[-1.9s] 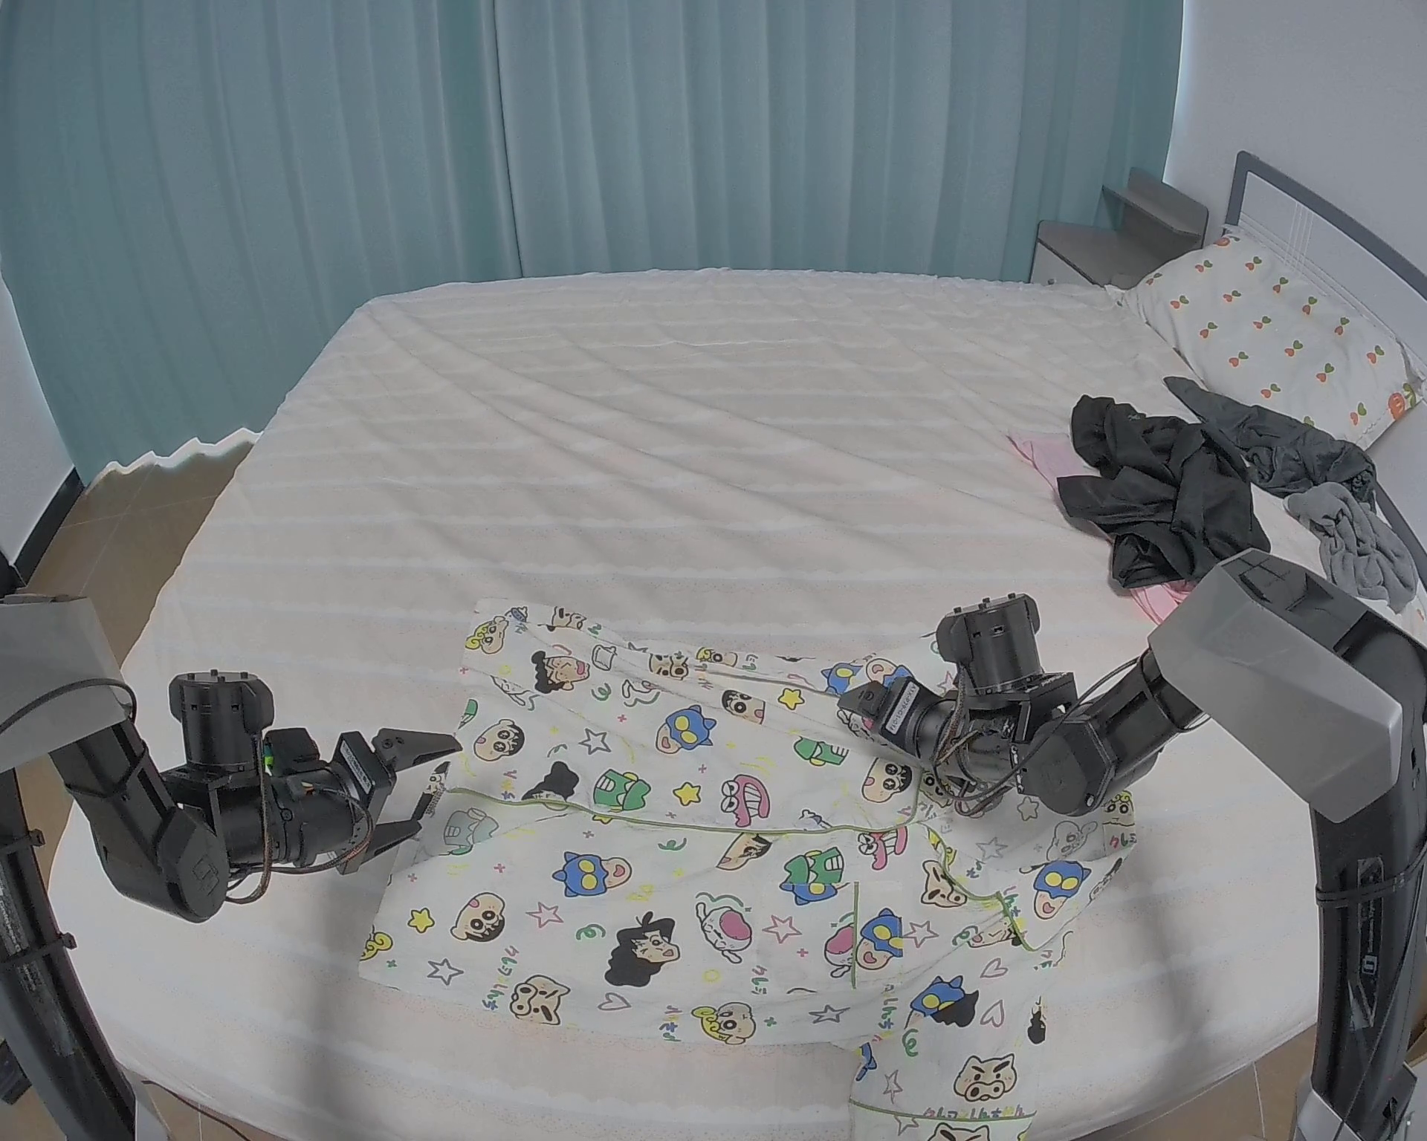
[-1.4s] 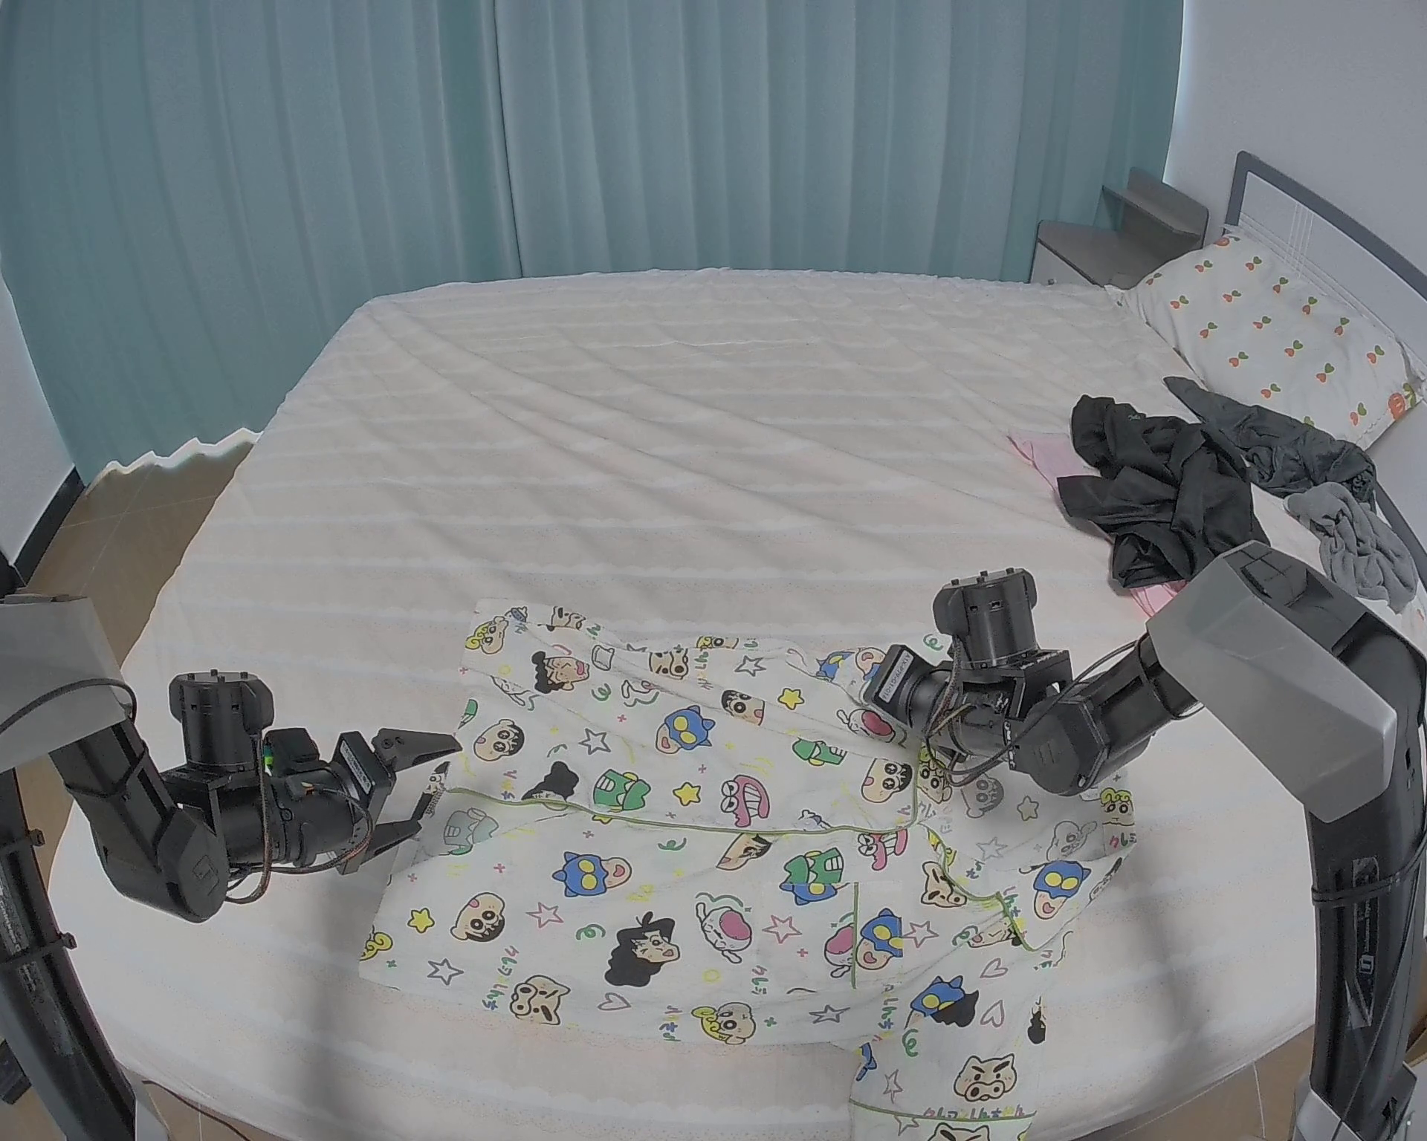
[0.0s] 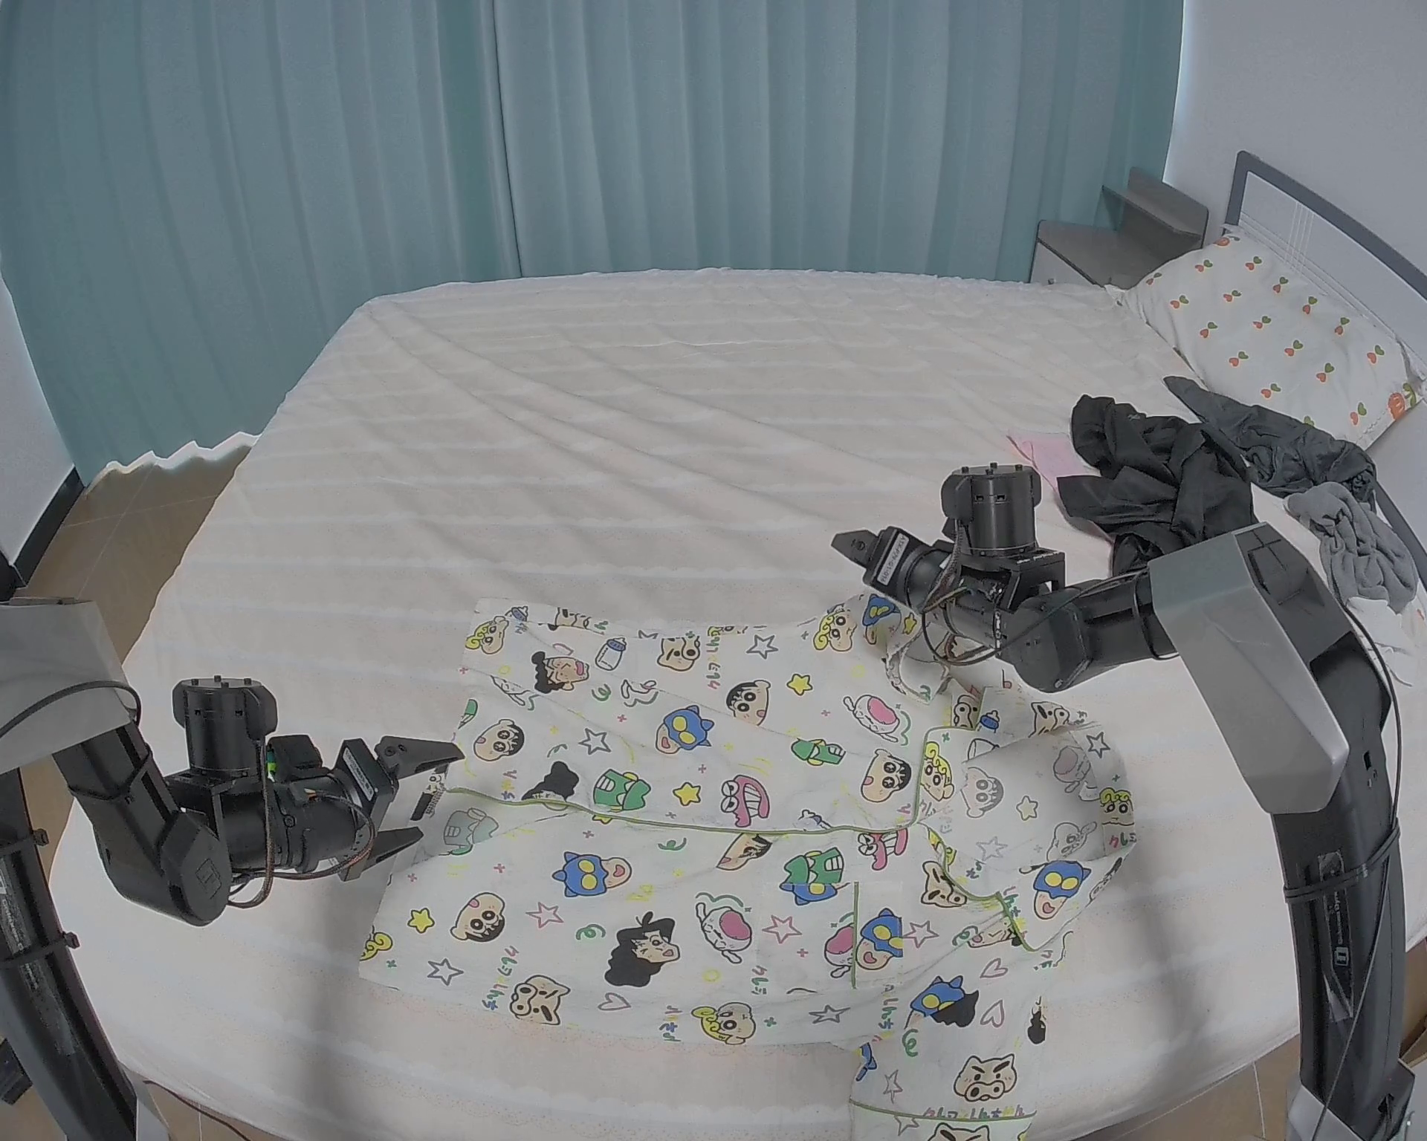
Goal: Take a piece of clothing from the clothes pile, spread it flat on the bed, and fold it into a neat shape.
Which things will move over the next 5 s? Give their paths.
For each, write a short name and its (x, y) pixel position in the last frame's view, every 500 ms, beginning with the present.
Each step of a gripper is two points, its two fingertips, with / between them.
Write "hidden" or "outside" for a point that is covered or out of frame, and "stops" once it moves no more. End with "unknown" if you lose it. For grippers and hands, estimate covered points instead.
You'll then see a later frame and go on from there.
white cartoon-print shirt: (771, 831) (771, 831) (771, 831) (771, 830) (771, 827) (771, 827) (769, 814) (764, 772) (763, 731) stops
robot's left gripper: (418, 830)/(456, 754) (419, 831)/(457, 755) (419, 832)/(457, 756) (419, 833)/(457, 756) (419, 833)/(457, 757) (419, 834)/(457, 757) (415, 833)/(452, 755) (396, 878)/(435, 799) (404, 867)/(461, 793) (422, 868)/(481, 795) (443, 838)/(449, 832)
robot's right gripper: (841, 544)/(917, 588) (856, 588)/(934, 640) (832, 639)/(900, 707) (862, 634)/(929, 694) (919, 485)/(972, 551) (955, 517)/(1007, 582) (978, 624)/(1039, 687) (1025, 778)/(1091, 825) (1013, 846)/(1082, 877) (1006, 875)/(1074, 898) (989, 902)/(1060, 921)

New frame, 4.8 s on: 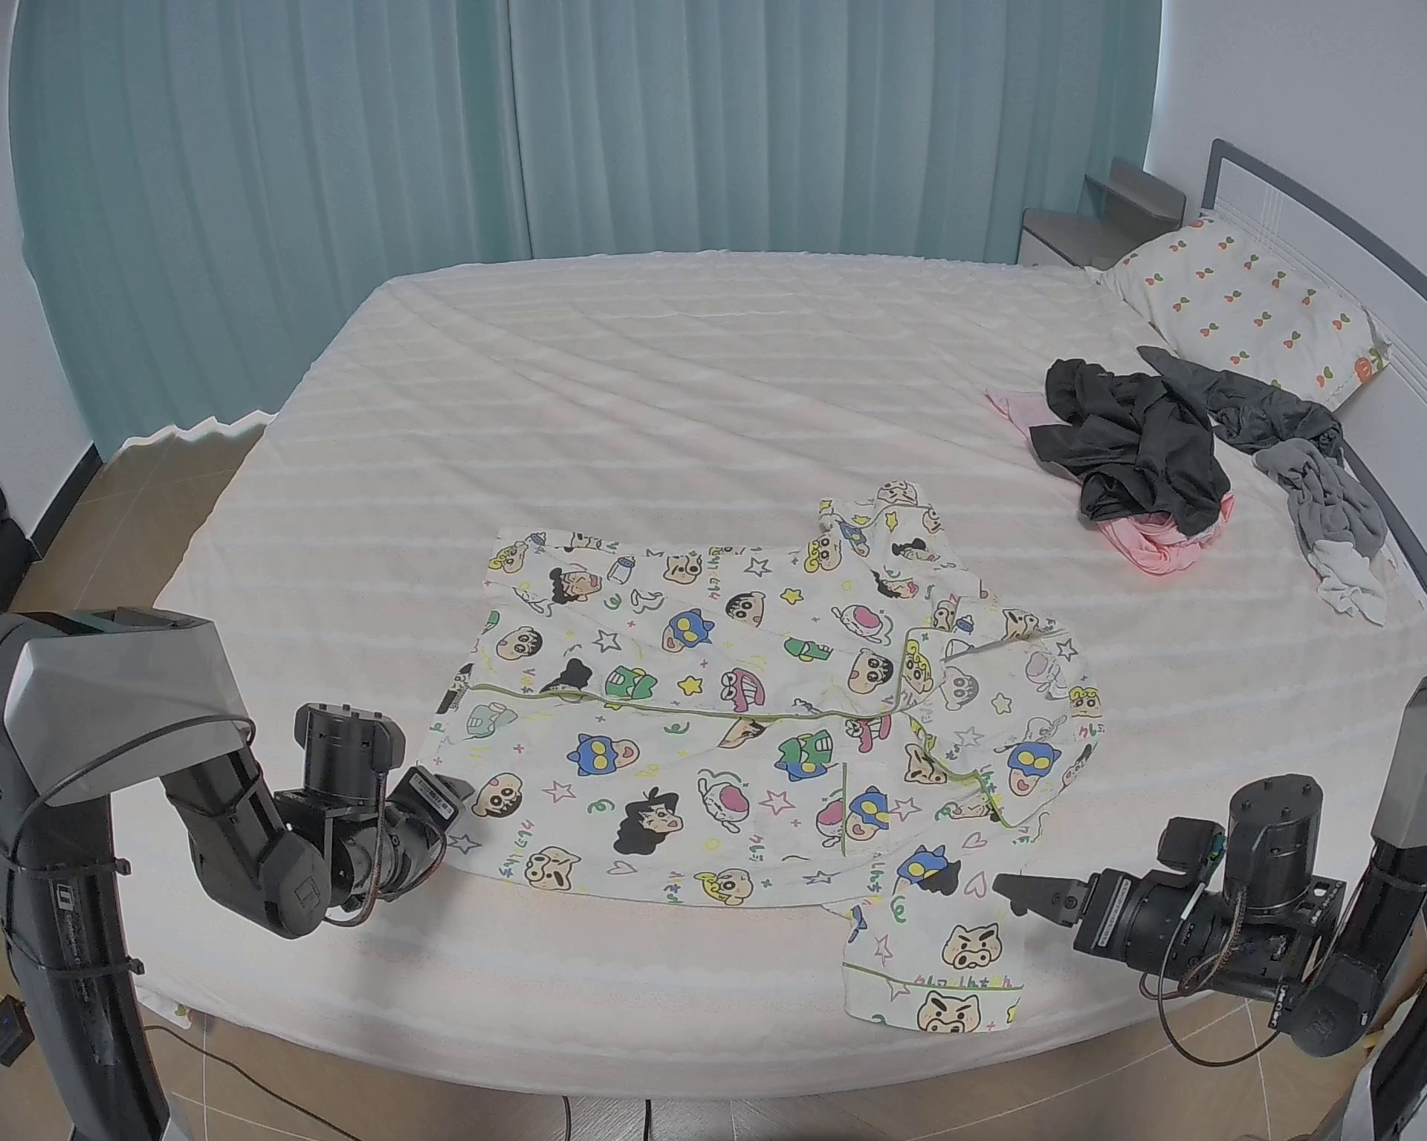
white cartoon-print shirt: (763, 726) (760, 724) (749, 729) (748, 730) (744, 739) (742, 759) (742, 778) (744, 795) (745, 809) (747, 822) (756, 800)
robot's left gripper: (426, 846)/(467, 794) (432, 842)/(435, 839) (405, 849)/(408, 846) (406, 866)/(409, 864) (400, 909)/(404, 908) (393, 935)/(397, 933) (387, 957)/(391, 956) (396, 981)/(400, 980) (390, 1000)/(394, 999) (391, 1012)/(396, 1011) (406, 917)/(410, 915)
robot's right gripper: (1000, 881)/(1068, 905) (969, 936)/(1045, 950) (939, 966)/(1018, 972) (966, 981)/(974, 981) (984, 992)/(988, 992) (1002, 1041)/(1006, 1041) (999, 1067)/(1003, 1066) (1018, 1080)/(1022, 1079) (1031, 1094)/(1035, 1093) (1045, 1112)/(1049, 1111) (1051, 1024)/(1055, 1024)

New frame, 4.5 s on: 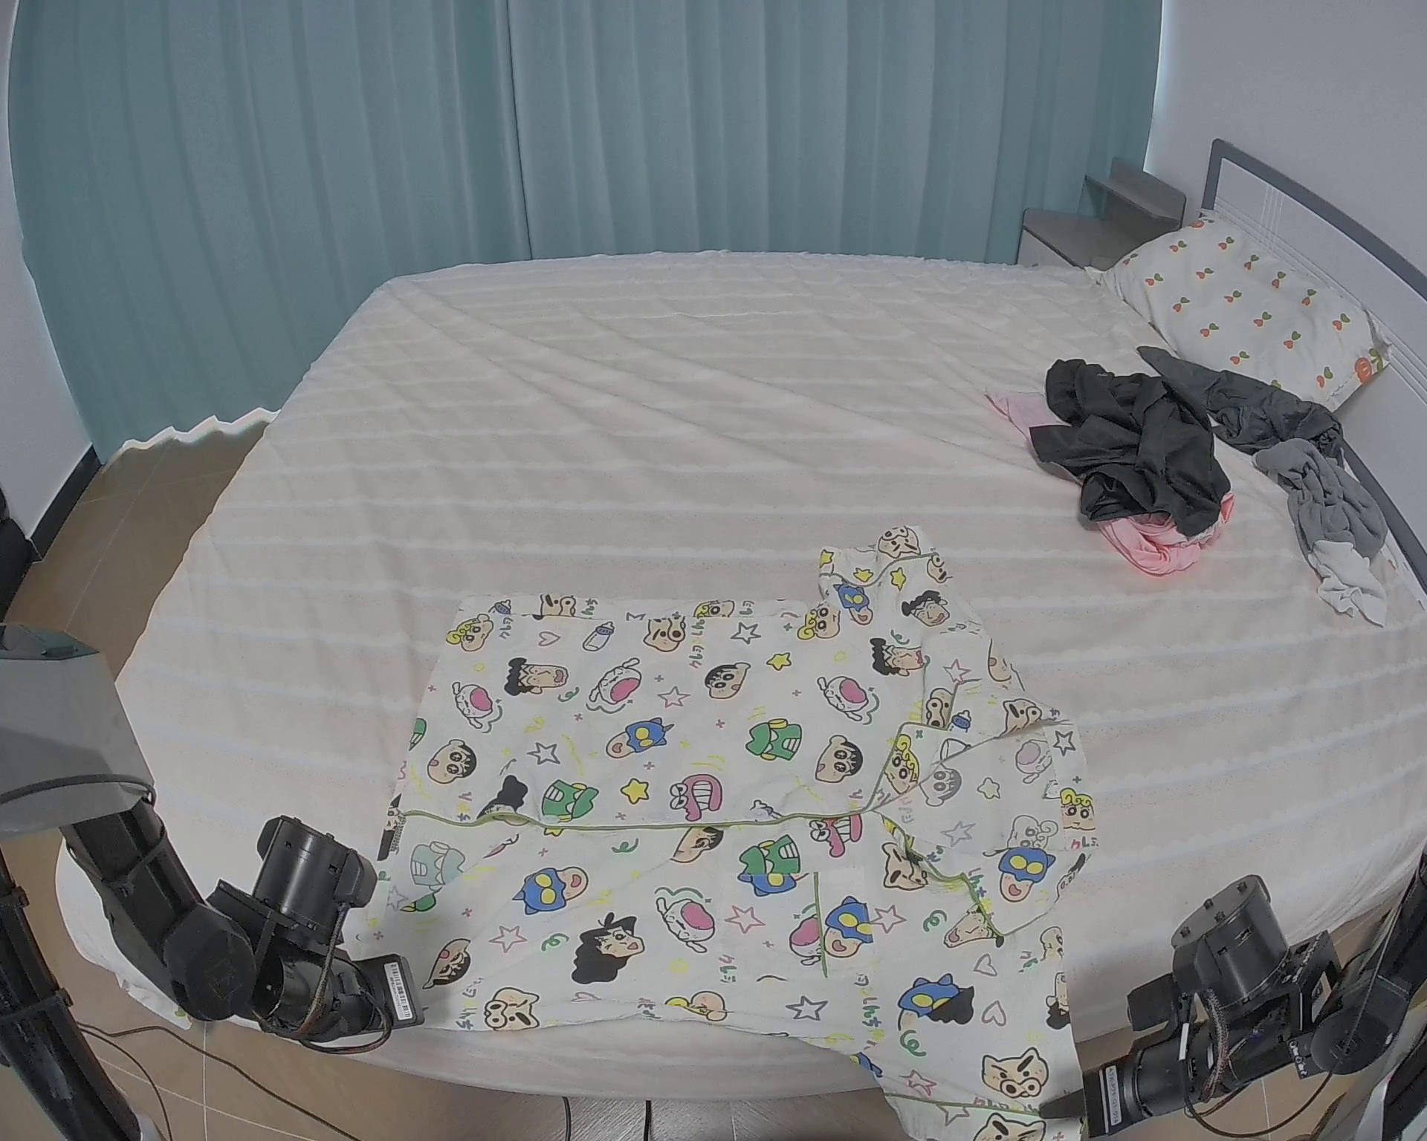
white cartoon-print shirt: (747, 822) (756, 800) (754, 763) (751, 744) stops
robot's left gripper: (391, 1012)/(396, 1011) (406, 917)/(410, 915) (419, 791)/(423, 789) (452, 742)/(456, 739) (447, 744)/(469, 727) (387, 765)/(458, 702) (360, 802)/(413, 722) (391, 816)/(417, 720) (395, 859)/(419, 766) stops
robot's right gripper: (1045, 1112)/(1049, 1111) (1051, 1024)/(1055, 1024) (1069, 849)/(1072, 850) (1054, 755)/(1057, 756) (1040, 726)/(1043, 728) (1038, 711)/(1041, 713) (1003, 675)/(1071, 722) (1025, 663)/(1081, 740) (995, 775)/(1047, 862) (977, 777)/(1025, 863) (961, 777)/(1007, 857)

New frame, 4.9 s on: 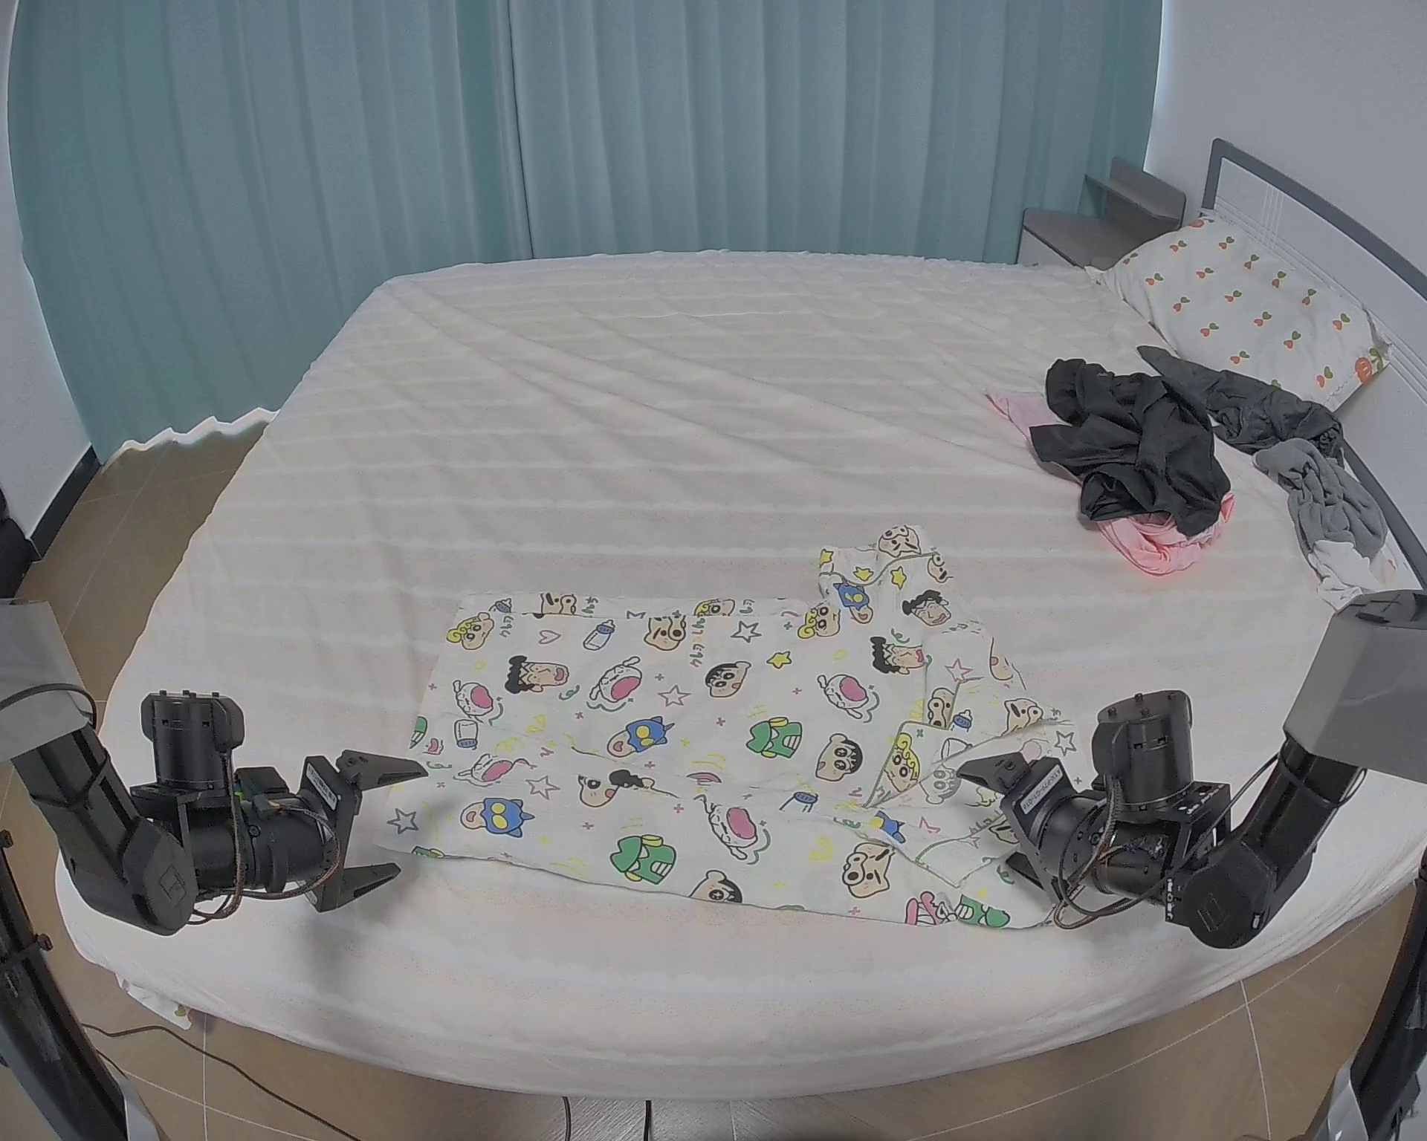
robot's left gripper: (396, 866)/(421, 773) (395, 866)/(419, 773) (395, 867)/(420, 774) (395, 867)/(420, 774) (394, 867)/(419, 774) (362, 768)/(385, 684) (396, 758)/(462, 731) (425, 749)/(497, 739) (435, 752)/(490, 745) (431, 738)/(434, 738) (422, 738)/(425, 738)
robot's right gripper: (964, 773)/(1011, 857) (982, 814)/(985, 818) (992, 733)/(995, 738) (971, 627)/(975, 632) (966, 598)/(970, 603) (976, 632)/(979, 636) (967, 654)/(972, 658) stops

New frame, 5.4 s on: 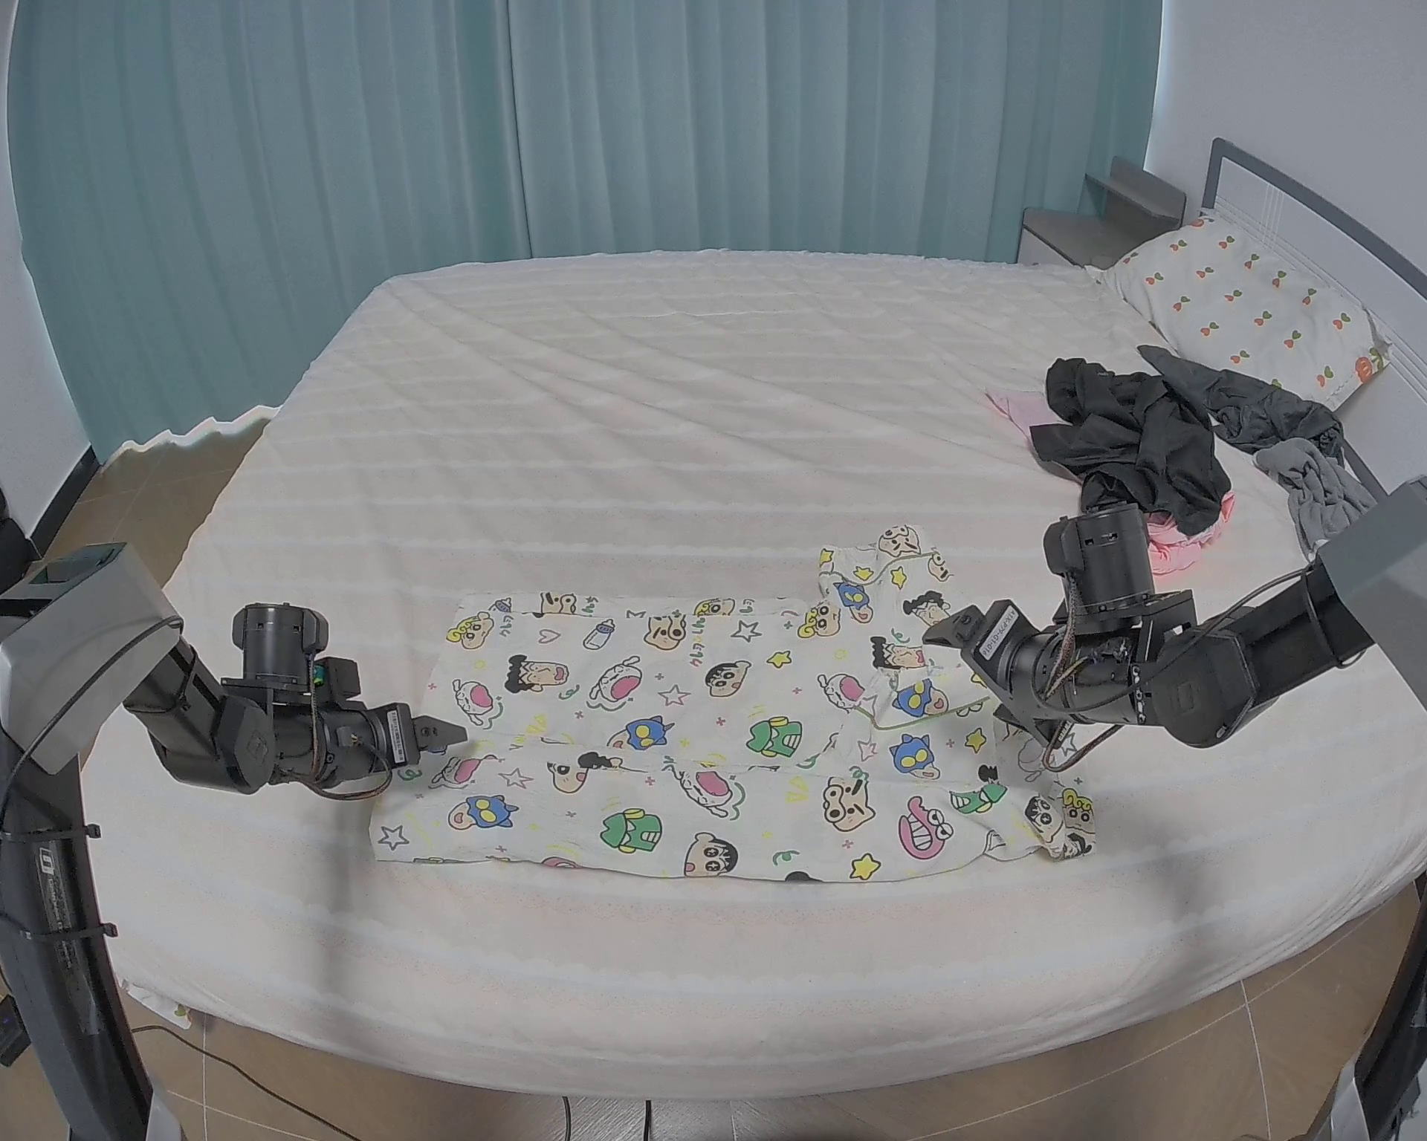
white cartoon-print shirt: (742, 729) (742, 729) (742, 729) (745, 749) (747, 813) (747, 820) (747, 820) (747, 817) stops
robot's left gripper: (392, 753)/(461, 736) (380, 757)/(419, 687) (374, 851)/(388, 779) (372, 877)/(389, 814) (373, 898)/(394, 843) stops
robot's right gripper: (929, 640)/(997, 712) (935, 662)/(1009, 711) (944, 674)/(1014, 695) (948, 678)/(1017, 697) (960, 746)/(1027, 755) (948, 751)/(1012, 758) (943, 769)/(992, 775) (974, 774)/(977, 774) (989, 700)/(992, 700) (993, 653)/(996, 653) (990, 704)/(993, 704)

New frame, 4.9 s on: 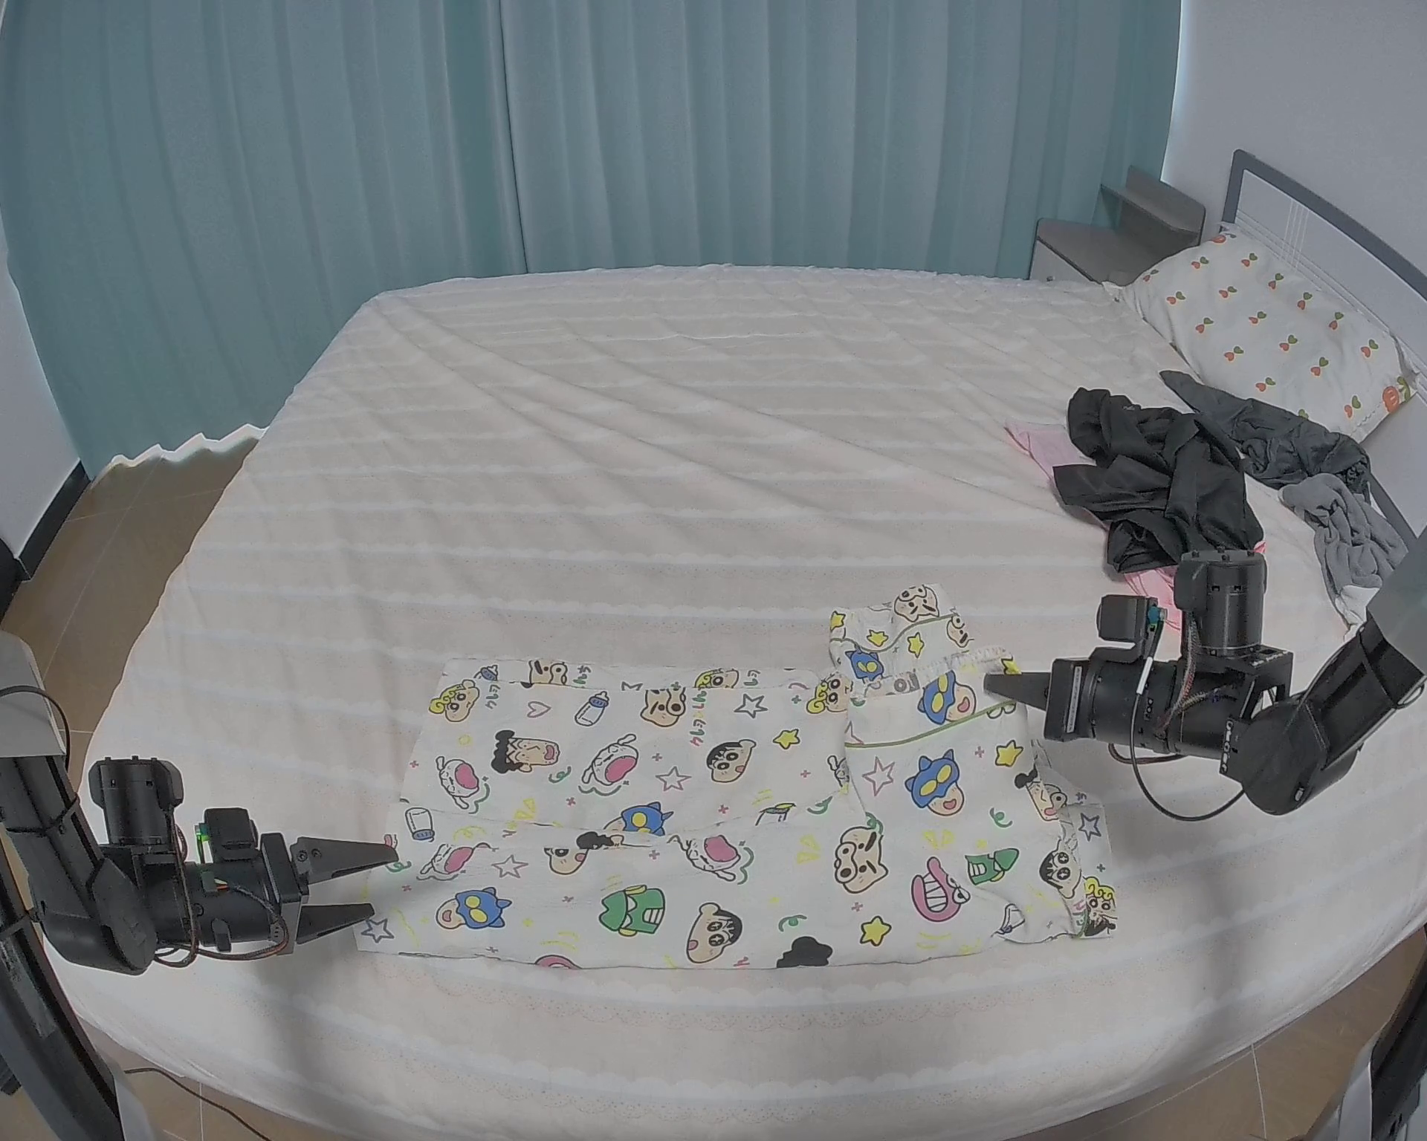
robot's right gripper: (987, 684)/(990, 684) (1012, 817)/(1015, 815) (1010, 928)/(1018, 922) (1005, 944)/(1066, 907) (964, 825)/(1030, 808) (895, 839)/(961, 823) (931, 830)/(934, 830) (900, 912)/(904, 910) (915, 968)/(919, 965) (891, 953)/(945, 919) (944, 953)/(1014, 925)

